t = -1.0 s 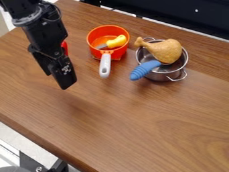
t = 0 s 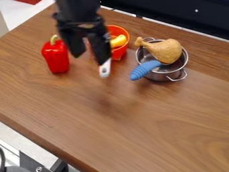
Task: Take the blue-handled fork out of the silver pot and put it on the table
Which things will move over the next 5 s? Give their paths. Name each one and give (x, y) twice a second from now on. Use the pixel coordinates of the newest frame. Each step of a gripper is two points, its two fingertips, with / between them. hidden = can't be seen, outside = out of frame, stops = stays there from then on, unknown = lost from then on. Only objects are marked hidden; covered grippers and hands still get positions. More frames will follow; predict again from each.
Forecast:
blue-handled fork: (152, 67) (152, 67) (152, 67) (152, 67) (151, 67) (150, 66) (150, 66) (149, 61) (149, 60) (144, 57) (133, 70)
toy chicken drumstick: (162, 50) (162, 50) (162, 50) (162, 50) (162, 50) (162, 50) (162, 51) (162, 51) (162, 54) (162, 53) (161, 55)
black robot gripper: (77, 57)/(103, 65) (106, 62)/(135, 69) (121, 70)/(149, 77) (120, 72)/(147, 80) (120, 73)/(145, 81) (123, 75)/(142, 81) (126, 77)/(140, 80) (126, 71)/(140, 74) (126, 65)/(141, 67) (120, 59)/(134, 61) (103, 73)/(116, 77)

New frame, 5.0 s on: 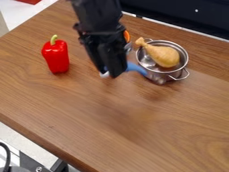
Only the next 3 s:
blue-handled fork: (133, 70) (121, 94) (107, 109) (106, 112) stops
black robot gripper: (103, 73)/(116, 77) (88, 91)/(96, 98) (67, 91)/(70, 106) (43, 86)/(46, 101) (40, 83)/(45, 98) (62, 80)/(78, 94) (94, 72)/(119, 83)

